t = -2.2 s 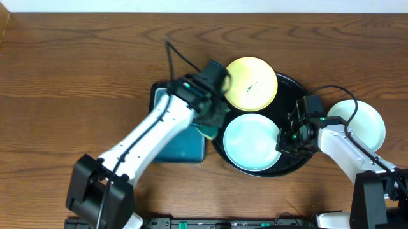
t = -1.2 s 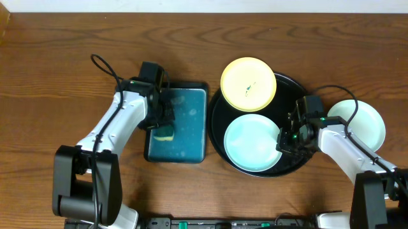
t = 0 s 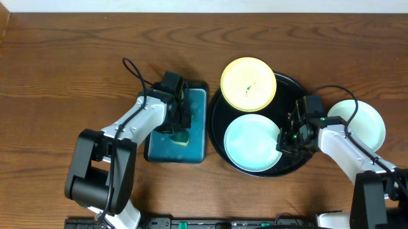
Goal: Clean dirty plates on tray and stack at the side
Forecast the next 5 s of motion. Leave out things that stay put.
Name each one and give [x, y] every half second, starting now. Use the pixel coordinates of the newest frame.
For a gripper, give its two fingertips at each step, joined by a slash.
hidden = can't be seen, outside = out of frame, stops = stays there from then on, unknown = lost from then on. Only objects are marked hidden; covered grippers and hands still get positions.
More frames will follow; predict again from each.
light blue plate: [252, 142] [252, 142] [265, 125] [285, 119] [298, 118] [294, 105] [291, 104] [291, 103] [292, 103] [292, 106] [303, 109]
robot's right gripper: [280, 149]/[280, 149] [280, 149]/[280, 149] [295, 129]/[295, 129] [323, 121]/[323, 121] [327, 118]/[327, 118] [322, 102]/[322, 102] [312, 99]/[312, 99] [314, 98]/[314, 98] [313, 96]/[313, 96] [314, 96]/[314, 96] [334, 116]/[334, 116]

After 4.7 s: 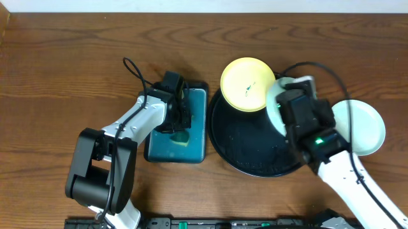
light blue plate: [291, 107] [317, 113] [353, 123] [355, 126] stops
yellow plate: [249, 84] [249, 84] [249, 84] [249, 84] [249, 84] [249, 84] [249, 84] [249, 84] [249, 84] [249, 85] [249, 101]
robot's right gripper: [318, 105]/[318, 105] [351, 123]/[351, 123] [372, 145]/[372, 145] [371, 151]/[371, 151] [370, 145]/[375, 156] [354, 129]/[361, 141] [317, 103]/[328, 110] [295, 93]/[309, 96] [273, 92]/[282, 93] [273, 96]/[275, 97] [276, 108]/[276, 108]

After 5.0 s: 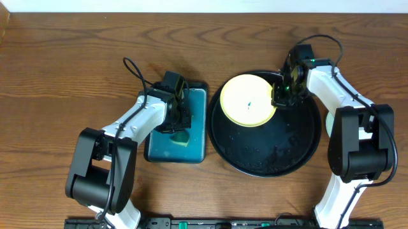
green and yellow sponge: [179, 134] [179, 134] [179, 134] [179, 134] [179, 134] [179, 134] [179, 134] [179, 134] [178, 132] [176, 125] [175, 118]
yellow plate: [249, 101] [250, 110] [252, 120] [251, 120] [251, 120] [252, 120] [253, 119] stops
robot's left gripper: [180, 128]/[181, 128] [180, 128]/[181, 128] [180, 128]/[181, 128] [180, 128]/[181, 128] [180, 128]/[181, 128] [180, 128]/[181, 128] [180, 128]/[181, 128] [180, 128]/[181, 128] [180, 128]/[181, 128] [173, 114]/[175, 114] [171, 115]/[172, 115]
robot's right gripper: [276, 108]/[276, 108] [277, 130]/[286, 132] [276, 110]/[278, 110] [279, 125]/[279, 125] [274, 114]/[281, 115] [279, 123]/[279, 123] [276, 116]/[282, 117] [282, 121]/[282, 121] stops

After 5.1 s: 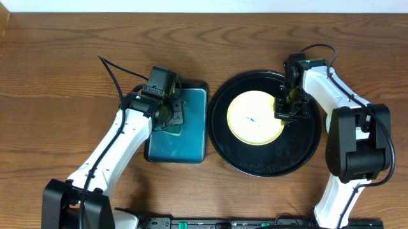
green and yellow sponge: [175, 118] [175, 118] [179, 108] [179, 103] [179, 104] [180, 105] [180, 105] [179, 105] [178, 106] [177, 109] [175, 113]
robot's left gripper: [171, 115]/[172, 115] [171, 115]/[172, 115] [178, 106]/[180, 106] [175, 101]/[176, 101] [177, 104]/[178, 104] [177, 104]/[178, 104] [177, 104]/[178, 104] [177, 104]/[178, 104] [175, 105]/[176, 105] [176, 110]/[177, 109] [173, 112]/[174, 111]

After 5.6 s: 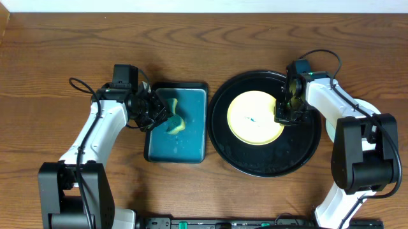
green and yellow sponge: [173, 117] [183, 118] [198, 119] [211, 117] [224, 118] [240, 119] [245, 123] [246, 129] [253, 130] [256, 129] [256, 128]
yellow plate: [256, 118] [256, 118] [255, 121] [252, 124] [253, 122] [252, 126] [251, 129] stops
robot's left gripper: [169, 116]/[170, 115] [178, 116]/[179, 115] [197, 119]/[199, 119] [211, 115]/[212, 115] [223, 117]/[224, 118] [240, 118]/[241, 119] [246, 122]/[247, 122] [243, 127]/[245, 128] [257, 135]/[258, 136] [249, 117]/[250, 118] [240, 117]/[241, 117]
robot's right gripper: [282, 125]/[282, 125] [281, 126]/[281, 126] [281, 128]/[281, 128] [279, 127]/[279, 127] [280, 122]/[280, 122] [279, 129]/[279, 129] [277, 135]/[277, 135] stops

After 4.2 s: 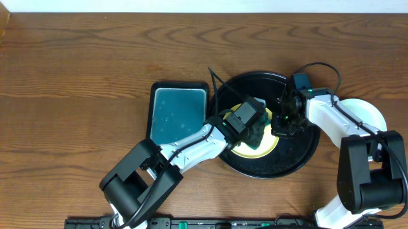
green and yellow sponge: [256, 130] [256, 128] [256, 127] [256, 126] [256, 128] [256, 130] [248, 124] [240, 121] [247, 128] [222, 112] [193, 108]
robot's left gripper: [256, 128]/[257, 128] [238, 113]/[239, 114] [248, 124]/[249, 124] [257, 125]/[258, 126] [242, 115]/[243, 115] [258, 133]/[259, 134] [241, 119]/[242, 119] [238, 120]/[239, 120] [249, 132]/[250, 132] [223, 103]/[225, 102] [183, 104]/[184, 104]

